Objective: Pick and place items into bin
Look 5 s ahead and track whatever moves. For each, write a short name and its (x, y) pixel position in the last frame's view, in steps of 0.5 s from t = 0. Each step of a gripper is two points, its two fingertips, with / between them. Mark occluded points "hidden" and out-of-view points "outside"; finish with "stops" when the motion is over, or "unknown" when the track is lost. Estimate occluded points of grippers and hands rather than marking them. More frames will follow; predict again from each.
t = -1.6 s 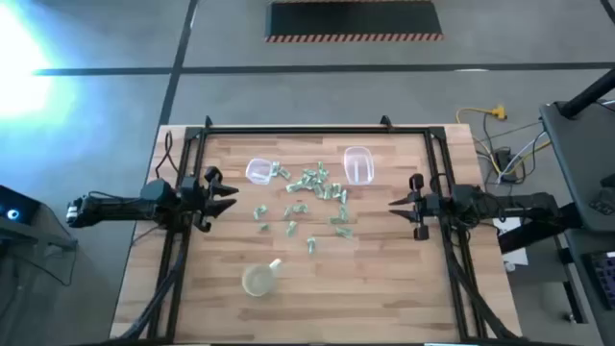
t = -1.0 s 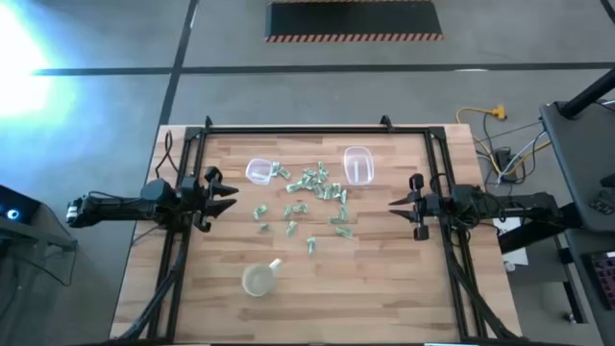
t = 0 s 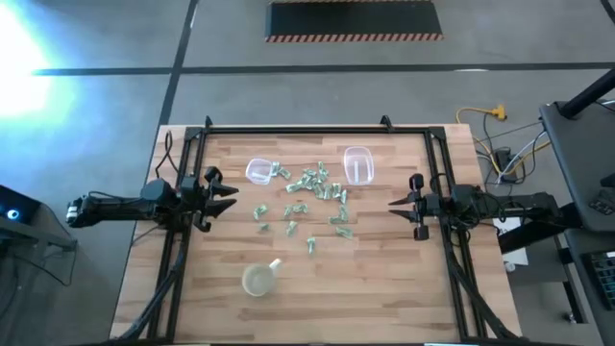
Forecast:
robot's left gripper: (242, 193)/(241, 201) (242, 193)/(241, 201) (242, 193)/(241, 201) (242, 193)/(241, 201) (242, 193)/(241, 201) (242, 193)/(241, 201) (241, 192)/(240, 200) (241, 191)/(240, 199) (246, 185)/(247, 194) (265, 198)/(266, 207) (266, 217)/(266, 225)
robot's right gripper: (389, 210)/(388, 206) (389, 210)/(388, 206) (389, 210)/(388, 206) (389, 210)/(388, 206) (389, 210)/(388, 206) (389, 210)/(388, 206) (392, 197)/(392, 193) (392, 197)/(392, 193) (401, 189)/(402, 185) (401, 189)/(401, 184) (394, 194)/(395, 189)

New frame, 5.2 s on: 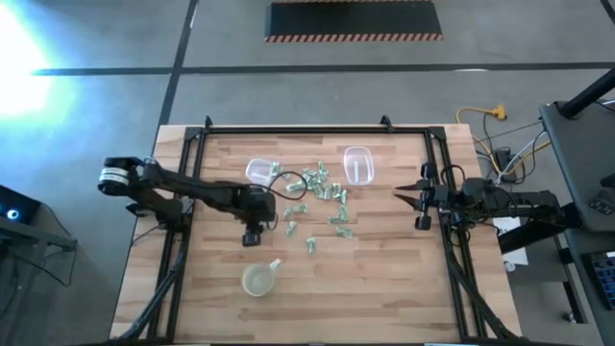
silver bolt: (263, 227) hidden hidden hidden hidden hidden hidden hidden (263, 173) stops
robot's left gripper: (265, 221)/(265, 229) (267, 225)/(267, 232) (267, 229)/(266, 230) (269, 187)/(269, 187) (260, 164)/(260, 165) (262, 167)/(262, 169) (258, 164)/(260, 170) (256, 172)/(258, 178) (252, 171)/(254, 178) (256, 173)/(258, 180) (257, 173)/(259, 180)
robot's right gripper: (394, 194)/(395, 189) (394, 194)/(395, 190) (394, 194)/(395, 190) (394, 194)/(395, 189) (394, 194)/(395, 189) (391, 197)/(391, 193) (385, 201)/(386, 197) (369, 220)/(369, 217) (347, 237)/(347, 231) (342, 239)/(343, 230) (346, 232)/(346, 230)

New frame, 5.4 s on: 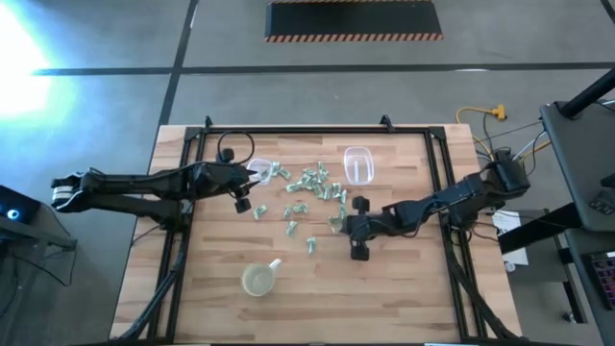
silver bolt: (337, 227) hidden hidden hidden hidden (355, 174) stops
robot's left gripper: (257, 173)/(259, 180) (258, 172)/(260, 179) (258, 173)/(260, 179) (258, 173)/(260, 180) (269, 186)/(270, 193) (283, 200)/(283, 206) (286, 209)/(287, 215) (287, 211)/(288, 217) (289, 208)/(289, 208) (264, 170)/(264, 171) (259, 164)/(259, 164)
robot's right gripper: (341, 230)/(341, 230) (362, 173)/(362, 173) (361, 160)/(361, 160) (360, 161)/(360, 159) (353, 168)/(355, 162) (352, 180)/(353, 174) (359, 187)/(360, 184) stops

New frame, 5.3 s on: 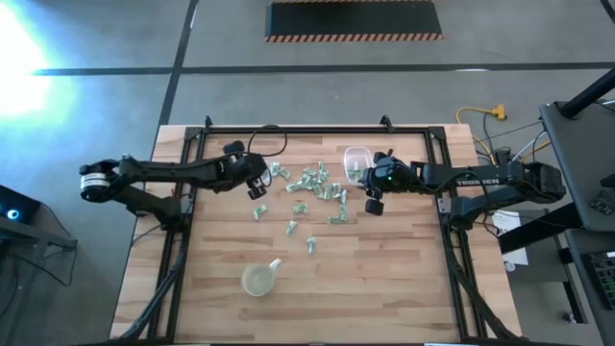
robot's left gripper: (259, 165)/(259, 165) (258, 163)/(261, 169) (266, 176)/(268, 184) (267, 180)/(269, 188) (268, 181)/(270, 189) (268, 180)/(271, 188) (269, 180)/(271, 188) (269, 180)/(271, 188) (269, 180)/(271, 188) (269, 180)/(272, 188) (274, 186)/(276, 194)
robot's right gripper: (358, 187)/(358, 183) (357, 188)/(358, 185) (346, 210)/(346, 207) (332, 220)/(331, 216) (330, 218)/(329, 211) (334, 221)/(333, 214) (333, 219)/(333, 219) (325, 207)/(325, 207) (352, 169)/(352, 169) (358, 163)/(358, 163) (355, 166)/(357, 162)

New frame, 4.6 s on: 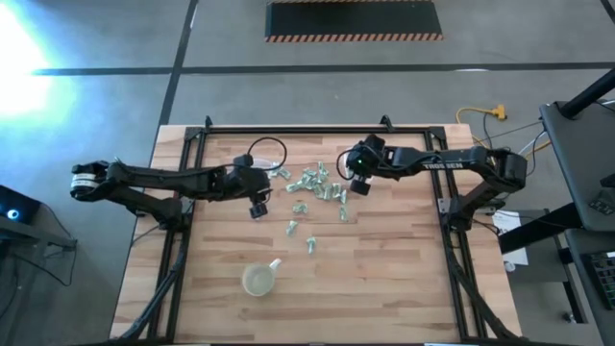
robot's left gripper: (270, 180)/(272, 188) (275, 189)/(277, 197) (298, 198)/(298, 206) (308, 202)/(308, 210) (307, 203)/(307, 211) (304, 204)/(305, 211) (304, 205)/(304, 210) (304, 207)/(304, 208) (307, 200)/(307, 200) (286, 173)/(286, 173) (266, 164)/(266, 164)
robot's right gripper: (356, 164)/(356, 164) (355, 166)/(356, 162) (350, 182)/(350, 179) (354, 189)/(354, 186) (355, 188)/(355, 185) (355, 188)/(355, 185) (355, 187)/(355, 185) (355, 187)/(355, 185) (355, 187)/(355, 184) (354, 187)/(354, 184) (350, 184)/(351, 181)

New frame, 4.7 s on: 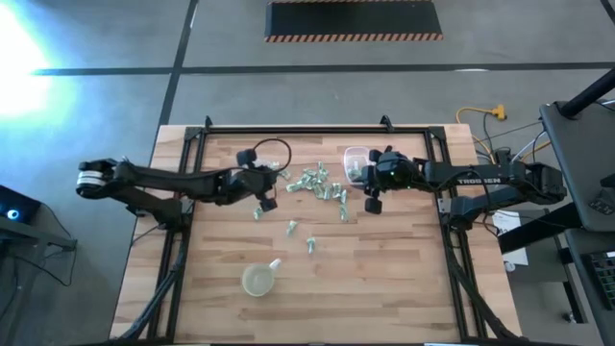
robot's left gripper: (277, 172)/(277, 172) (260, 159)/(260, 159) (264, 160)/(264, 160) (265, 160)/(265, 160) (263, 157)/(266, 163) (263, 149)/(267, 155) stops
robot's right gripper: (352, 186)/(352, 183) (351, 184)/(351, 182) (351, 185)/(351, 182) (351, 185)/(351, 182) (351, 185)/(351, 182) (354, 189)/(354, 187) (353, 196)/(353, 194) (343, 213)/(343, 208) (342, 221)/(343, 212) stops

